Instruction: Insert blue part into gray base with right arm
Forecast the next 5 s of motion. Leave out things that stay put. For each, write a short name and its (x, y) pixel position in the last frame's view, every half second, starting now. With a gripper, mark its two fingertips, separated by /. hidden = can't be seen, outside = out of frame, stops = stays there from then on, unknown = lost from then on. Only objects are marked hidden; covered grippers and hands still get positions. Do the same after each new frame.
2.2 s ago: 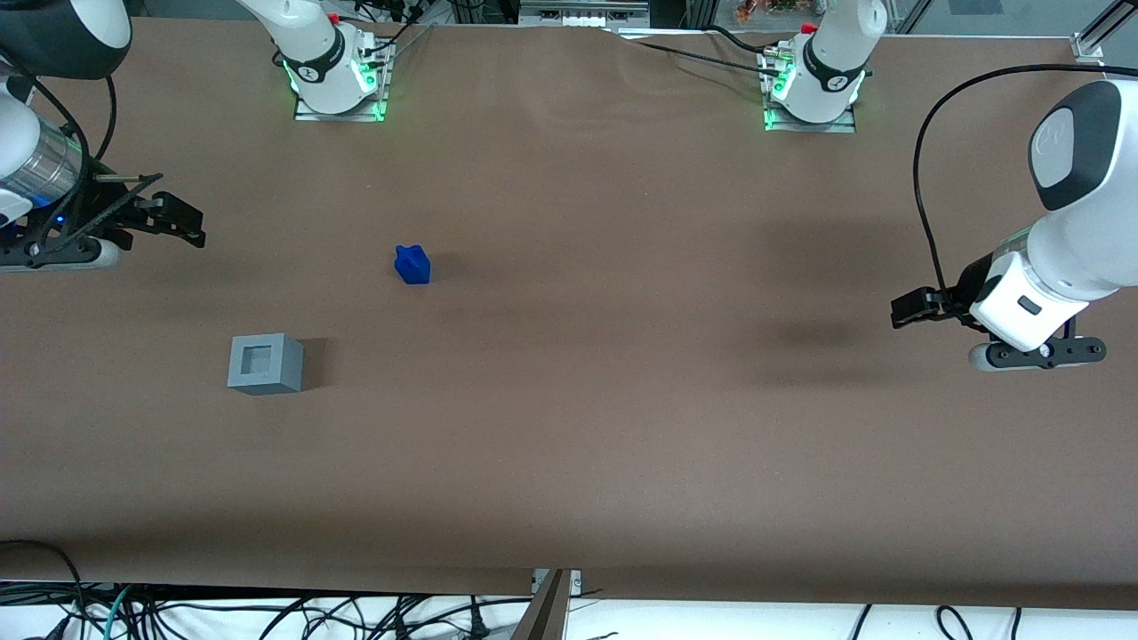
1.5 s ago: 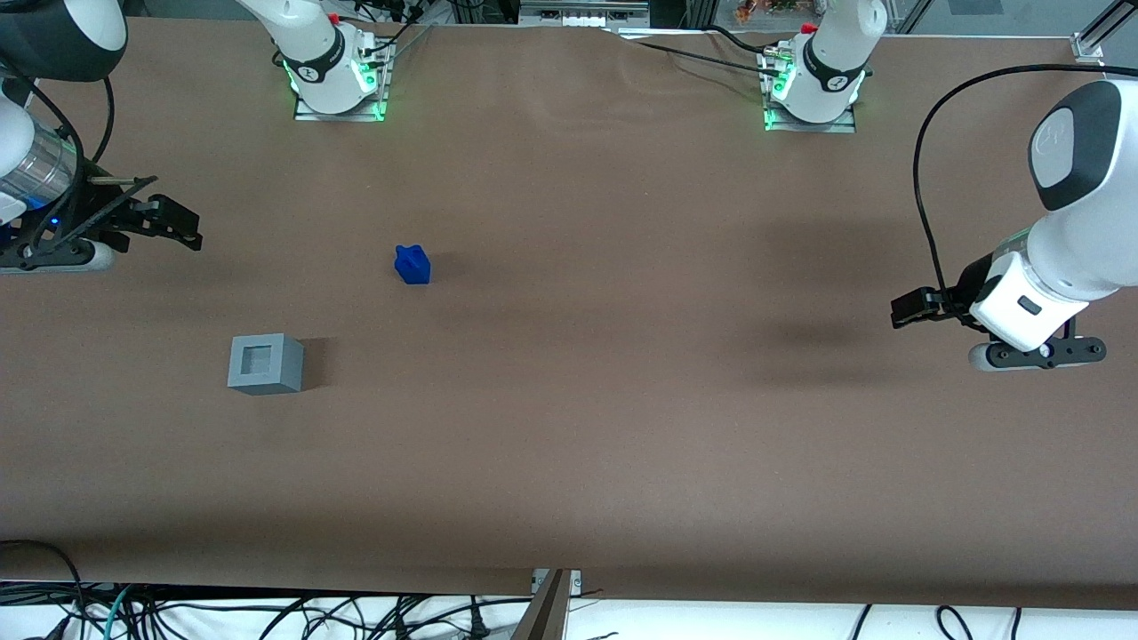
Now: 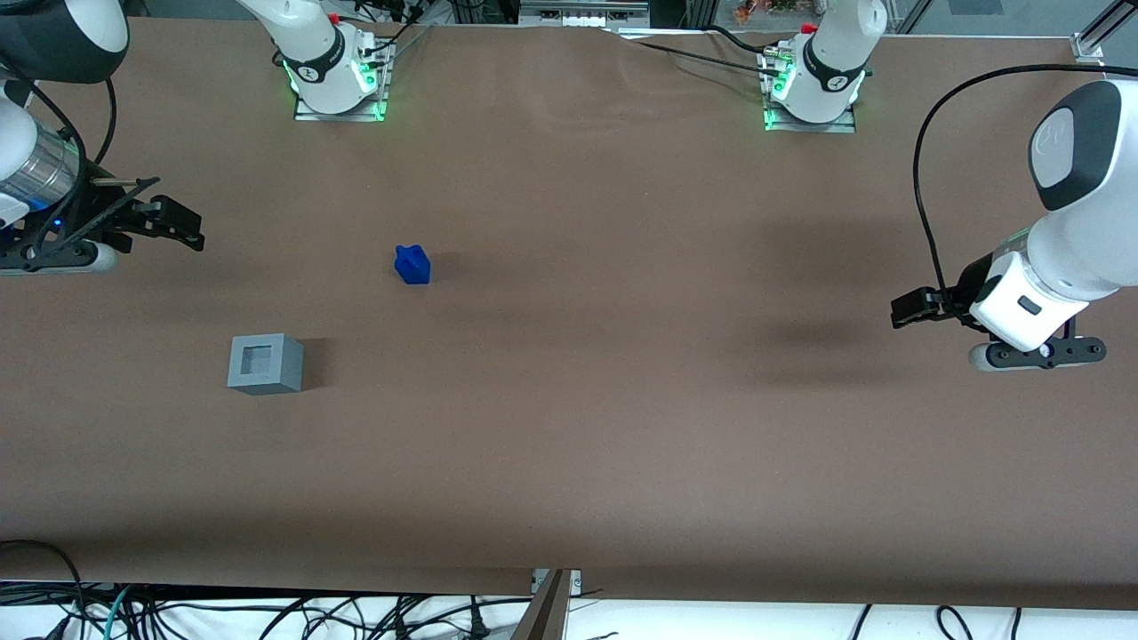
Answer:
blue part: (413, 265) (413, 265) (413, 265) (413, 265) (413, 265) (413, 265) (413, 265) (414, 266) (403, 268) (343, 275) (268, 304)
gripper: (134, 247)/(200, 245) (138, 248)/(204, 245) (159, 242)/(223, 237) (275, 252)/(335, 249) (350, 255)/(402, 257) (370, 248)/(416, 251) (383, 254)/(428, 256) (393, 263)/(434, 265) (402, 268)/(426, 269) (329, 269)/(357, 270) (237, 302)/(268, 301)

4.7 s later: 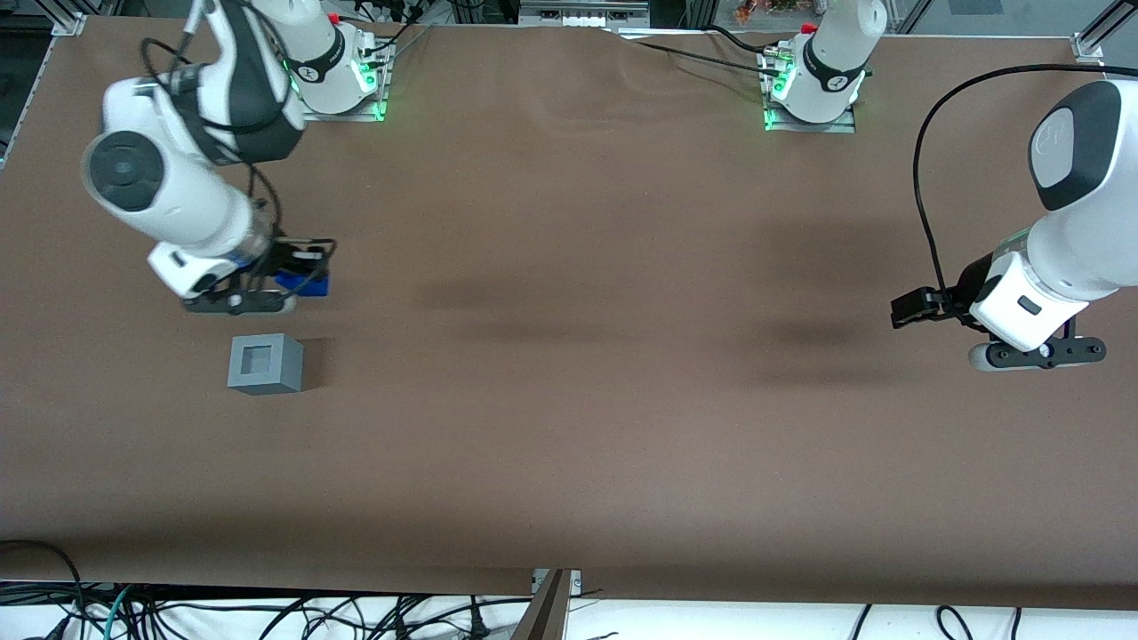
blue part: (304, 279) (246, 320) (226, 347) (232, 353) (239, 357) stops
gripper: (285, 277)/(316, 277) (224, 320)/(254, 318) (214, 349)/(243, 345) (220, 355)/(249, 351) (227, 359)/(255, 355) (227, 359)/(255, 355) (229, 359)/(257, 355) (230, 359)/(258, 355) (230, 359)/(259, 356) (232, 360)/(260, 356) (220, 360)/(267, 355)

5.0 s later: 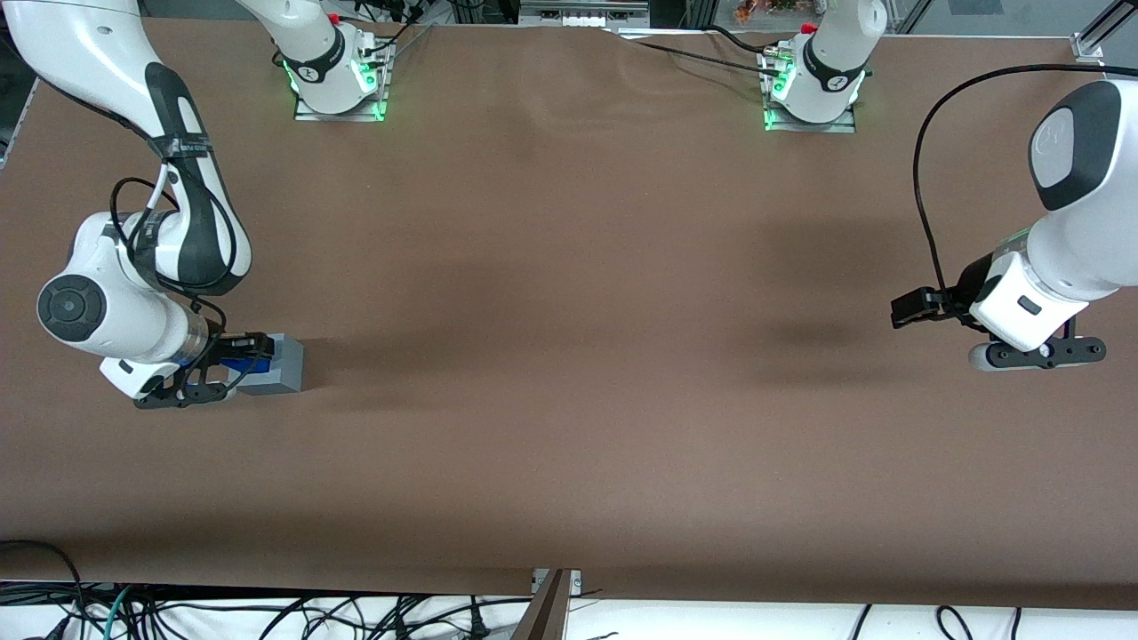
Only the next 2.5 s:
gripper: (221, 360)/(267, 355) (203, 354)/(258, 348) (134, 295)/(199, 287) (107, 274)/(178, 265) (110, 225)/(180, 218) (116, 230)/(185, 224)

